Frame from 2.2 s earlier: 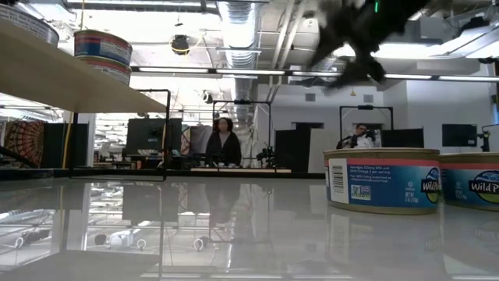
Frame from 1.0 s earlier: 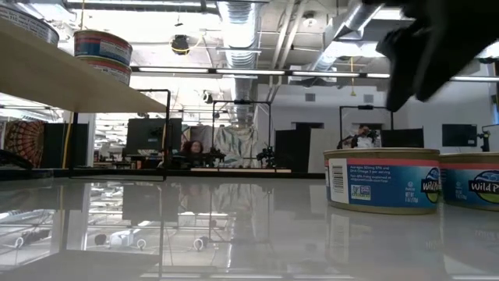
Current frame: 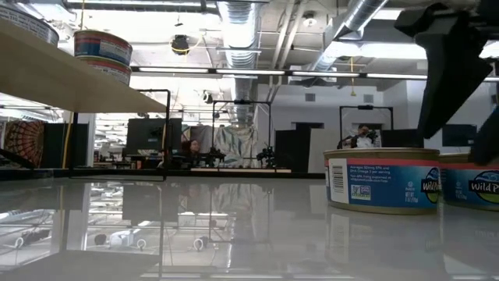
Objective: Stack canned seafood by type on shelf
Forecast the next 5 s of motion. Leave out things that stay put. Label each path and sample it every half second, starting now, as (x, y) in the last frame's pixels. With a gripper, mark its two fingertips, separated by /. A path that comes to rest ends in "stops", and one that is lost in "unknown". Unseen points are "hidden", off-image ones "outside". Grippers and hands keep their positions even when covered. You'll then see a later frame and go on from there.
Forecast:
blue Wild Planet tuna can: (382, 180) (379, 180) (373, 180) (368, 180) (375, 177) (402, 167) (428, 156) (434, 154) (434, 154) (435, 155) (453, 174)
robot's right gripper: (462, 154)/(414, 131) (427, 148)/(413, 141) (417, 166)/(404, 159) (421, 169)/(412, 165) (434, 171)/(424, 166) (478, 185)/(464, 179) (442, 161)/(431, 157) (434, 69)/(416, 69) (467, 68)/(387, 76) (456, 99)/(388, 115) (442, 138)/(392, 139)

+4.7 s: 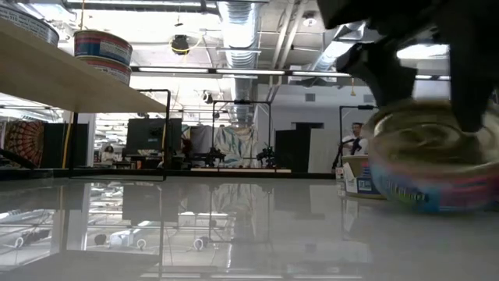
blue Wild Planet tuna can: (437, 156) (465, 186) (422, 183) (379, 180) (325, 176) (306, 176) (302, 176) (302, 176) (306, 167) (311, 156) (309, 152)
robot's right gripper: (467, 124)/(398, 133) (430, 140)/(389, 136) outside/(432, 94) outside/(438, 137) (364, 186)/(337, 153) (347, 159)/(322, 131) (339, 161)/(327, 147) (332, 153)/(321, 142) (321, 167)/(311, 157) (332, 173)/(332, 172) (339, 187)/(338, 186)

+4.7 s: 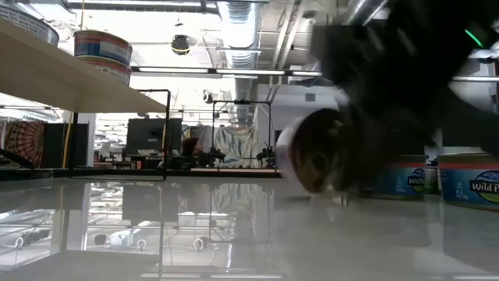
blue Wild Planet tuna can: (313, 151) (306, 153) (304, 153) (309, 152) (307, 152) (304, 153) (304, 154) (303, 146) (290, 93) (277, 40) (247, 10)
robot's right gripper: (346, 190)/(343, 187) (335, 181)/(332, 178) (393, 68)/(382, 77) (325, 49)/(351, 79) (283, 68)/(322, 88) (278, 95)/(320, 106) (271, 117)/(312, 122) (300, 145)/(331, 138) (312, 157)/(325, 144) (300, 80)/(307, 68) (252, 31)/(255, 8)

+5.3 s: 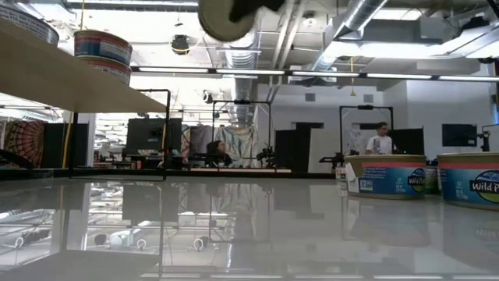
blue Wild Planet tuna can: (228, 12) (210, 0) (205, 0) hidden hidden hidden hidden hidden hidden hidden (110, 5)
robot's left gripper: outside outside outside outside outside outside outside outside outside outside (133, 6)/(128, 14)
robot's right gripper: (234, 16)/outside outside outside outside outside outside outside outside outside outside outside

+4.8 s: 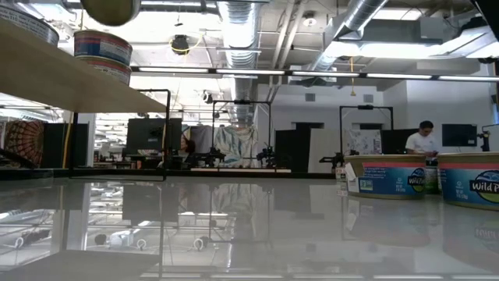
blue Wild Planet tuna can: (111, 2) (108, 9) (106, 15) (106, 20) (106, 23) stops
robot's left gripper: outside (135, 17)/(130, 27) (131, 24)/(123, 34) (131, 26)/(118, 36) (136, 21)/(123, 30) outside outside outside outside outside outside
robot's right gripper: outside (150, 3)/outside (152, 7)/(166, 3) (151, 6)/(166, 3) (150, 2)/outside (178, 10)/(189, 10) (267, 77)/(276, 76) (329, 137)/(343, 136) (362, 155)/(377, 157) (361, 159)/(376, 163) (358, 158)/(373, 163)

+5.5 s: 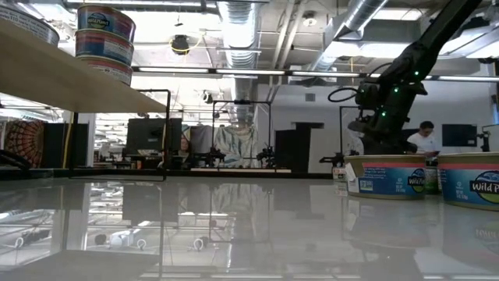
green and white seafood can: (353, 175) (357, 175) (359, 175) (360, 175) hidden (354, 175) (327, 173) (327, 176) (327, 176) (327, 175) (325, 170)
robot's left gripper: outside outside outside outside outside outside outside outside outside (183, 1)/outside (183, 1)/outside
robot's right gripper: (365, 170)/(373, 173) (374, 174)/(374, 174) (377, 174)/(377, 174) (376, 173)/(377, 173) (381, 171)/(382, 172) (370, 171)/(371, 172) (339, 162)/(340, 162) (334, 141)/(336, 142) (335, 150)/(332, 142) (336, 176)/(333, 168) (336, 179)/(335, 178)

